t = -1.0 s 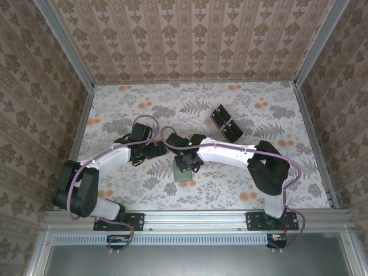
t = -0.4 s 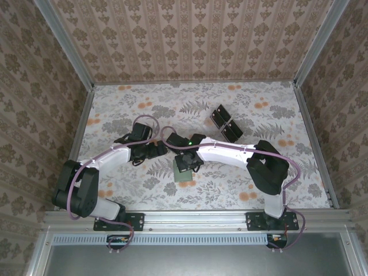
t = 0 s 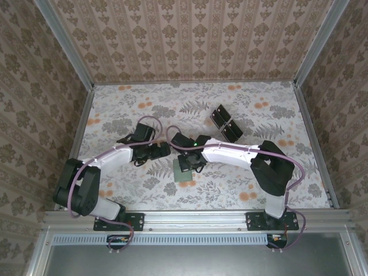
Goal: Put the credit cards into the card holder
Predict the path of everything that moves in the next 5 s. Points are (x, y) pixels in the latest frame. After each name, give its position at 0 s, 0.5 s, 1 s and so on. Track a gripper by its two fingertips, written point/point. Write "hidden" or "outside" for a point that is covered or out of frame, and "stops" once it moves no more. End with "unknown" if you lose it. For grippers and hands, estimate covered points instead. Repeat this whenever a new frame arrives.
robot's left gripper: (149, 157)/(167, 152) (152, 160)/(170, 156) (148, 163)/(166, 160) (156, 175)/(173, 176) (159, 173)/(177, 175) stops

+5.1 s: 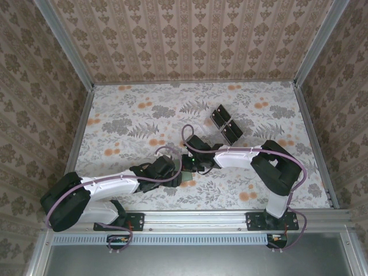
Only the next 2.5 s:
robot's left gripper: (159, 174)/(177, 177) (160, 174)/(177, 176) (152, 161)/(171, 160) (122, 139)/(143, 133) (98, 134)/(119, 128) (106, 135)/(126, 132)
robot's right gripper: (184, 169)/(184, 169) (182, 167)/(184, 167) (167, 151)/(175, 152) (193, 109)/(210, 113) (252, 112)/(273, 120) (257, 124)/(278, 129)

